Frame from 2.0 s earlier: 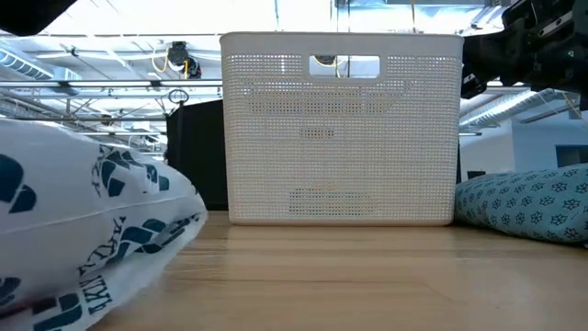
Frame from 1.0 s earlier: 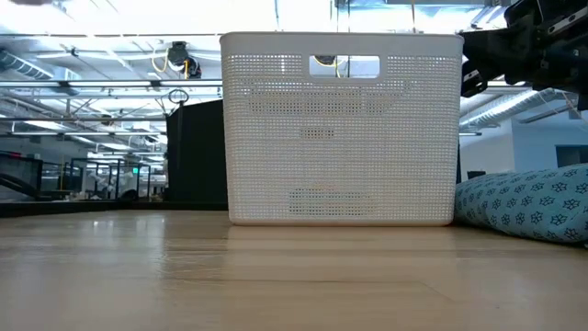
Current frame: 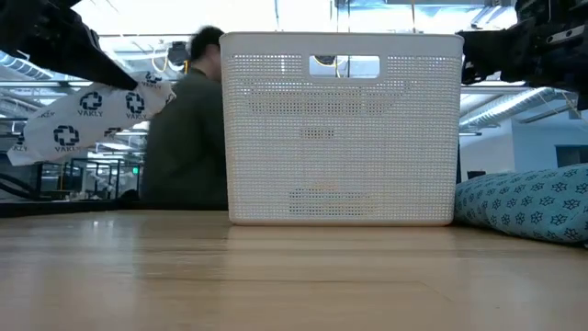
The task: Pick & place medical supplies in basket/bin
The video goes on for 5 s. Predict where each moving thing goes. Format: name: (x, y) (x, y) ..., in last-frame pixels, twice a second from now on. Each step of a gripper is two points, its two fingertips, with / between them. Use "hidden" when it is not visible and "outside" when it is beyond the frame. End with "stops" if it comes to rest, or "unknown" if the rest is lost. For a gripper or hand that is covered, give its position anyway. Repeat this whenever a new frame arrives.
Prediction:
white Vakly-printed gauze packet: (92, 117) (119, 77) (171, 8) (297, 16) (342, 66) (343, 104) (339, 129) (335, 136) (336, 111) (333, 114) (330, 140)
robot's left gripper: (137, 85)/(137, 85) (155, 55)/(155, 55) outside outside (358, 37)/(358, 37) (377, 75)/(377, 74) (377, 92)/(377, 91) (371, 101)/(371, 101) (363, 85)/(363, 85) (353, 51)/(353, 51) (357, 113)/(357, 113)

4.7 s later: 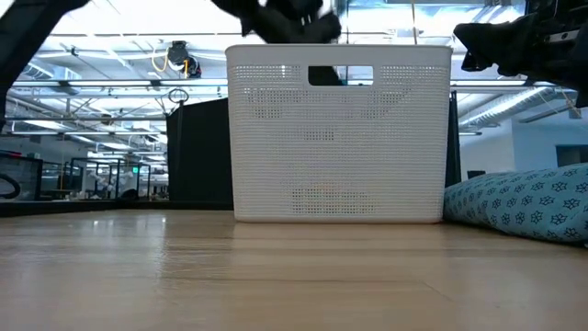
white Vakly-printed gauze packet: (331, 127) (329, 149) (328, 171) (327, 187) (326, 193) stops
robot's left gripper: (347, 89)/(347, 89) (360, 110)/(360, 110) (352, 124)/(352, 124) (349, 174)/(349, 174) (349, 182)/(349, 181) (343, 156)/(342, 151) (280, 36)/(281, 37) (242, 15)/(242, 15) outside (229, 57)/(229, 57) (240, 70)/(240, 70)
robot's right gripper: (456, 50)/(456, 50) (456, 51)/(456, 51) (456, 51)/(456, 51) (455, 51)/(455, 51) (455, 51)/(455, 51) (455, 53)/(455, 53) (454, 56)/(454, 56) (455, 54)/(455, 54) (455, 50)/(455, 50) (469, 26)/(469, 26) (479, 27)/(479, 27)

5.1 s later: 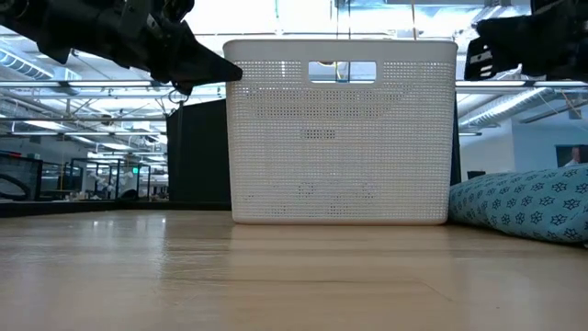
robot's left gripper: (241, 71)/(241, 71) (242, 74)/(242, 74) (199, 52)/(199, 52) (175, 34)/(175, 34) (158, 72)/(158, 72) (155, 109)/(155, 109) (150, 63)/(150, 63) (149, 96)/(149, 96) (146, 116)/(146, 116) stops
robot's right gripper: (477, 35)/(477, 35) (448, 50)/(448, 50) (452, 33)/(452, 33) (459, 61)/(459, 61) (471, 69)/(471, 69) (475, 85)/(475, 85) (477, 79)/(477, 79) (477, 93)/(477, 93) (476, 81)/(476, 81) stops

